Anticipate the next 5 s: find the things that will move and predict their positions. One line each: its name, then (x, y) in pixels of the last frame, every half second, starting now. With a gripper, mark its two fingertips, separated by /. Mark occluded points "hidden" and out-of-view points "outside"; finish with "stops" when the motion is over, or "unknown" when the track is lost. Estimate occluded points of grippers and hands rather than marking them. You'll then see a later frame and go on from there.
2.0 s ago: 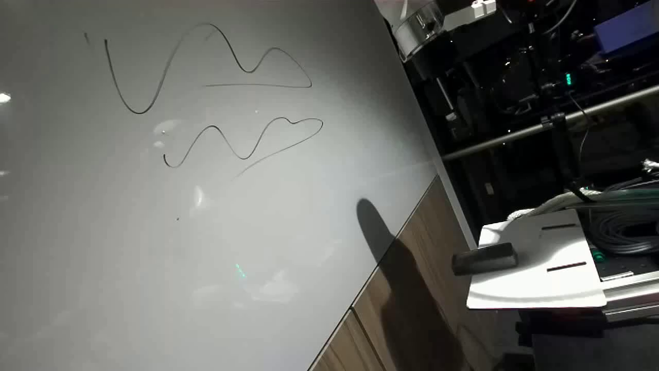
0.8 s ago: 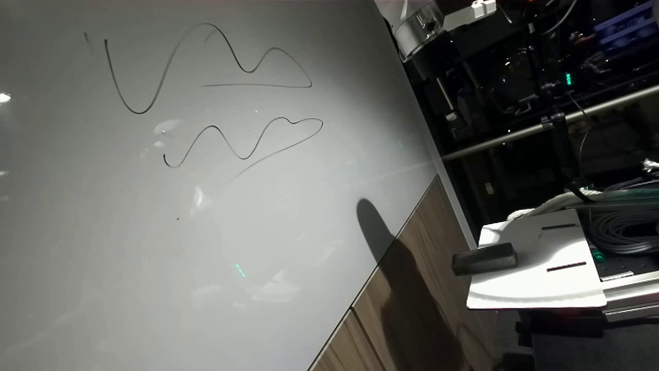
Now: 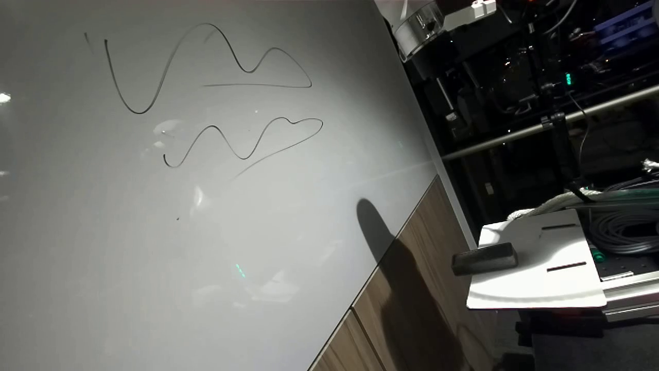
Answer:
gripper: (476, 112)/(462, 128) (476, 112)/(462, 128) (469, 128)/(460, 145) (463, 154)/(456, 173) (477, 176)/(472, 197) (484, 195)/(487, 219) (490, 212)/(496, 237) (491, 221)/(498, 246) (486, 225)/(493, 251) (486, 232)/(493, 257) (487, 234)/(494, 260)

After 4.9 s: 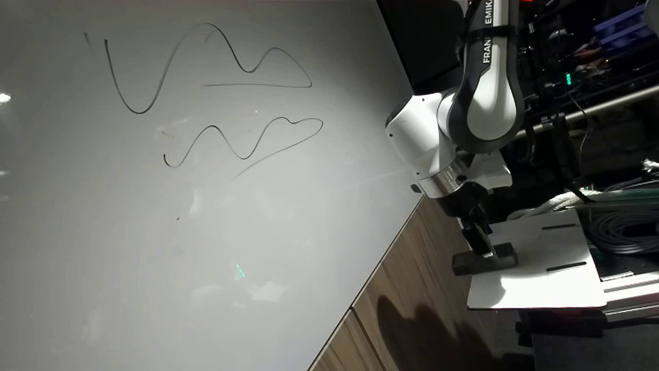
black whiteboard eraser: (485, 259) (485, 259) (485, 259) (485, 259) (485, 259) (485, 259) (482, 260) (480, 261) (470, 260) (427, 244) (355, 200)
gripper: (487, 234)/(494, 260) (488, 234)/(494, 260) (492, 233)/(498, 259) (494, 236)/(501, 262) (494, 243)/(499, 262) (495, 246)/(499, 261) (494, 247)/(499, 262) (490, 248)/(495, 263) (483, 247)/(487, 263) (446, 236)/(450, 252) (372, 189)/(371, 203)

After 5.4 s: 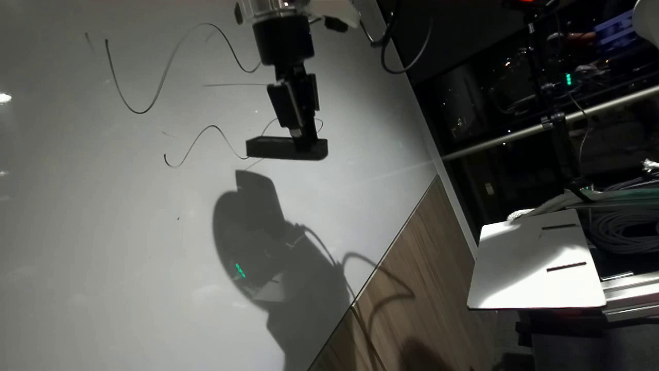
black whiteboard eraser: (287, 148) (222, 60) (186, 27) (179, 89) (166, 92) (151, 80) (124, 83) (94, 90) (117, 79) (173, 47) (217, 38)
gripper: (310, 139)/(303, 148) (251, 57)/(236, 59) (219, 33)/(200, 35) (215, 100)/(197, 109) (208, 130)/(190, 141) (196, 106)/(176, 117) (169, 64)/(147, 73) (142, 106)/(117, 120) (166, 90)/(146, 105) (212, 60)/(198, 72) (254, 28)/(241, 36)

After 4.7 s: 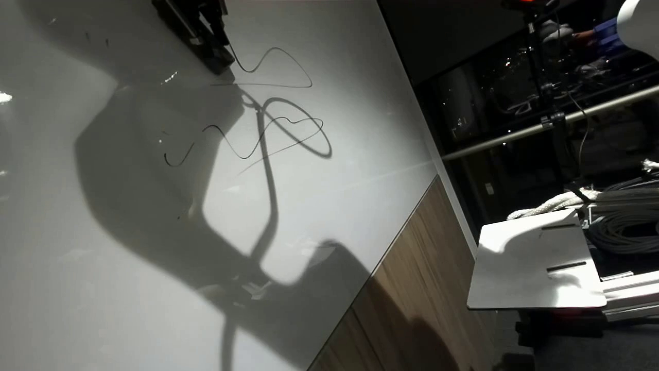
black whiteboard eraser: (194, 33) (229, 40) (265, 47) (299, 58) (292, 67) (266, 58) (219, 35) (203, 34) (256, 45) (301, 59) (318, 75)
gripper: (226, 46)/(213, 57) (267, 23)/(254, 31) (291, 34)/(279, 40) (318, 65)/(308, 73) (311, 74)/(301, 81) (285, 67)/(274, 74) (245, 48)/(231, 53) (230, 47)/(215, 52) (271, 61)/(259, 68) (325, 58)/(315, 65) (334, 81)/(326, 89)

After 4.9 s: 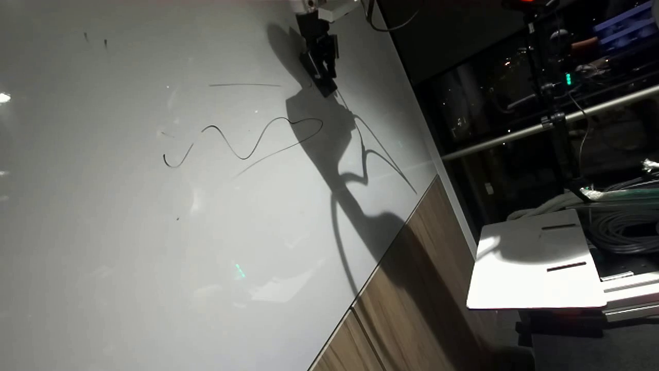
black whiteboard eraser: (317, 74) (322, 84) (321, 87) (299, 72) (275, 74) (242, 85) (211, 107) (183, 147) (169, 177) (187, 164) (219, 146)
gripper: (333, 78)/(324, 85) (339, 92)/(331, 100) (336, 90)/(328, 98) (315, 77)/(306, 85) (294, 80)/(284, 88) (269, 93)/(258, 103) (235, 107)/(222, 118) (215, 152)/(200, 167) (210, 178)/(195, 196) (224, 176)/(209, 191) (252, 136)/(239, 147)

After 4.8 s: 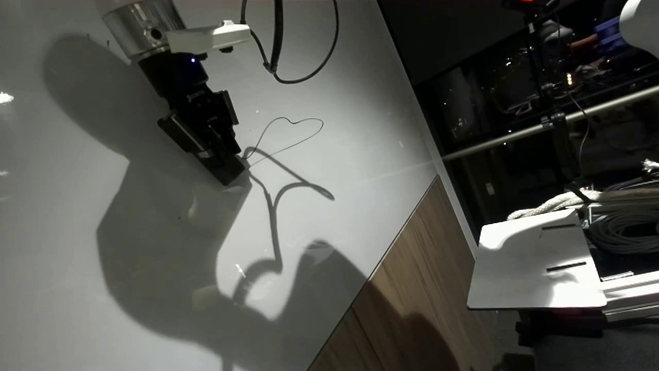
black whiteboard eraser: (202, 149) (246, 142) (290, 134) (319, 123) (316, 114) (310, 116) (305, 121) (294, 129) (278, 141) (247, 153) (228, 162)
gripper: (237, 152)/(223, 165) (278, 123)/(267, 133) (322, 130)/(313, 140) (338, 127)/(328, 136) (332, 115)/(321, 122) (329, 121)/(317, 129) (327, 122)/(316, 130) (316, 131)/(305, 141) (301, 142)/(288, 153) (266, 158)/(251, 170) (260, 161)/(244, 175)

